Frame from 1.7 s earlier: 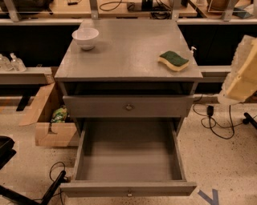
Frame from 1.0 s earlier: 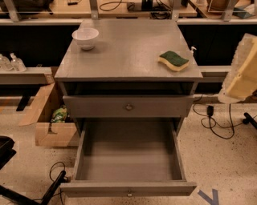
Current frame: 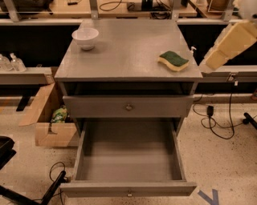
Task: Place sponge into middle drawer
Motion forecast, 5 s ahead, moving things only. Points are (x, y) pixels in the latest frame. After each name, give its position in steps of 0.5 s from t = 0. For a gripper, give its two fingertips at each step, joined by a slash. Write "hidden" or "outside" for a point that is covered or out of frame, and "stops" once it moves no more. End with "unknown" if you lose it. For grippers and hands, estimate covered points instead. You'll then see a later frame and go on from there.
robot gripper: (204, 70)/(205, 63) (198, 70)/(200, 63) (192, 69)/(194, 62) (185, 66)/(187, 60) (177, 54)/(179, 50) (171, 52)/(174, 48) (169, 56)/(171, 52) (169, 64)/(171, 60) (169, 70)/(175, 62) (169, 70)/(178, 59) (169, 70)/(178, 58)

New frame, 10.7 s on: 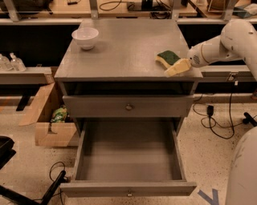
green and yellow sponge: (170, 60) (170, 60) (172, 59) (175, 58) (176, 62) (173, 76) (172, 81) (167, 102) (161, 122) (149, 135) (147, 137)
robot gripper: (166, 74)/(185, 52) (167, 71)/(180, 55) (170, 67)/(181, 55) (174, 66)/(183, 54) (177, 70)/(185, 57) (176, 86)/(183, 70) (176, 91)/(182, 74) (170, 113)/(176, 95) (163, 134)/(169, 117) (152, 148)/(157, 131) (149, 149)/(154, 133)

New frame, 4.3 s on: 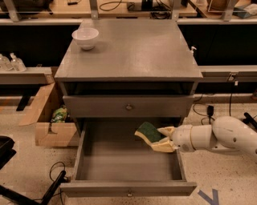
green and yellow sponge: (150, 135) (148, 136) (139, 144) (126, 155) (120, 159) (118, 159) (117, 161) (116, 162) stops
robot gripper: (153, 147)/(158, 130) (150, 148)/(155, 132) (141, 156)/(145, 140) (127, 166)/(132, 151) (121, 169)/(125, 154) (119, 169)/(123, 154) (116, 171)/(122, 154) (115, 175)/(124, 151) (115, 178)/(126, 146) (115, 179)/(127, 145) (116, 181)/(131, 145)

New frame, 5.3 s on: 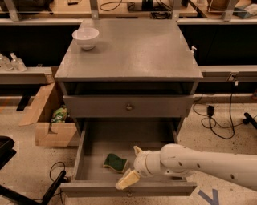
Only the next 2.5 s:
robot gripper: (117, 187)/(135, 147) (121, 181)/(139, 140) (127, 169)/(147, 131) (139, 149)/(159, 109) (150, 129)/(171, 87) (158, 115)/(179, 73)

